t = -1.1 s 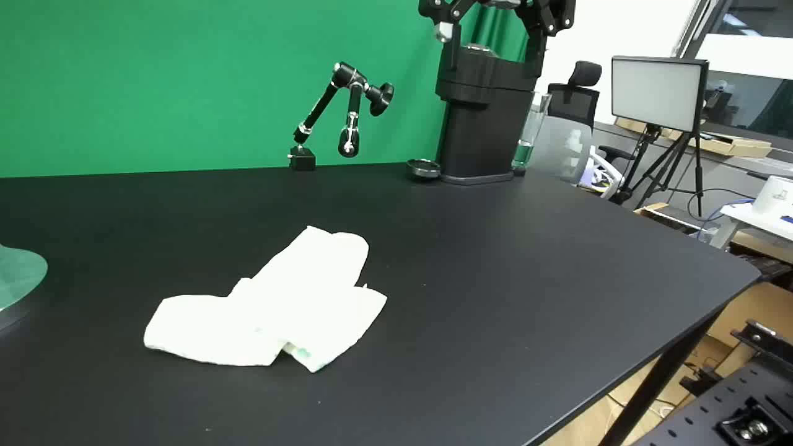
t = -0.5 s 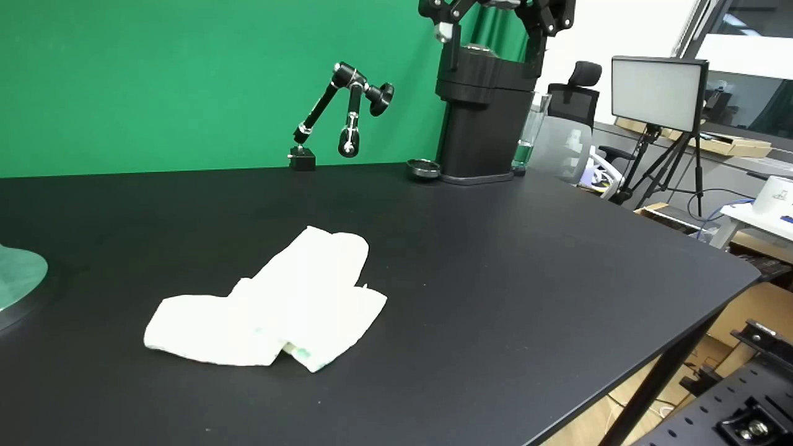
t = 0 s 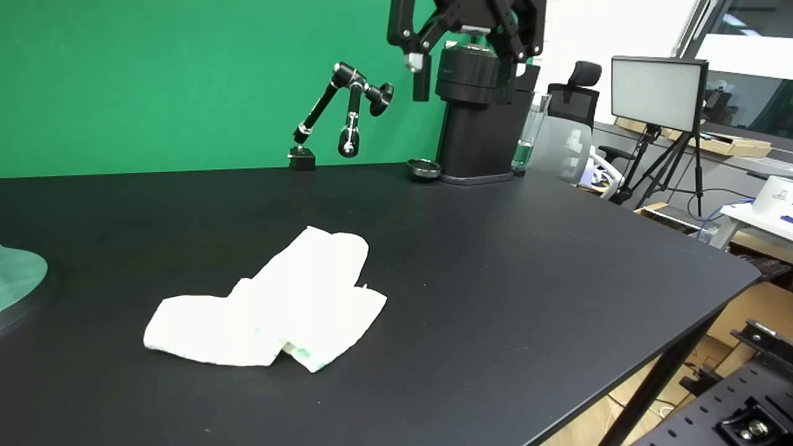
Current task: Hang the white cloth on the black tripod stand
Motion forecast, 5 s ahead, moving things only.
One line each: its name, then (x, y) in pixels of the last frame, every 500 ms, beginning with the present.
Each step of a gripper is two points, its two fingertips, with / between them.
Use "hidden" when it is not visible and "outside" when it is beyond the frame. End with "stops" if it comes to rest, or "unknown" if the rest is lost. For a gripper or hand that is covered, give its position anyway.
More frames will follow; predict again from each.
white cloth with green pattern: (278, 305) (278, 305) (278, 305) (278, 305) (277, 306) (276, 306) (278, 290) (288, 251) (300, 199) (313, 147) (331, 124)
black two-finger Robotiq gripper: (421, 100)/(503, 103) (319, 189)/(398, 170) (317, 233)/(394, 209) (323, 273)/(396, 244) (329, 310)/(386, 274) (326, 326)/(350, 300) (331, 287)/(337, 280) (333, 228)/(338, 224) (333, 163)/(337, 159) (332, 97)/(336, 95) (358, 79)/(362, 77)

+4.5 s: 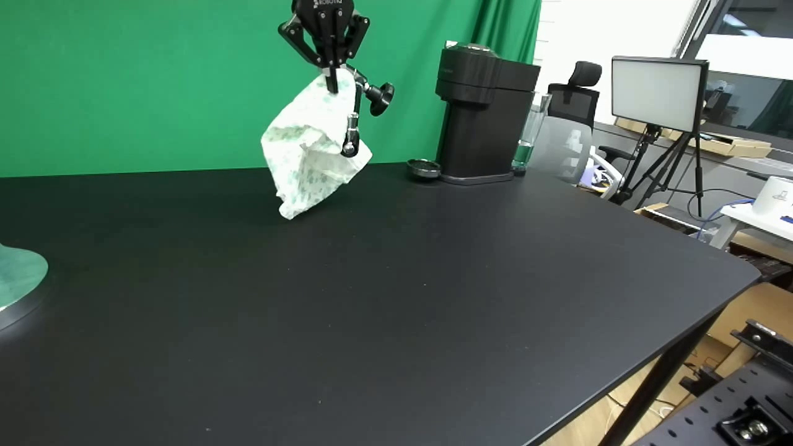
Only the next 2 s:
white cloth with green pattern: (313, 144) (333, 122) (349, 106) (348, 123) (347, 140)
black two-finger Robotiq gripper: (332, 93)/(336, 90) (360, 78)/(364, 76) (385, 68)/(392, 66) (392, 89)/(411, 82) (398, 110)/(431, 97)

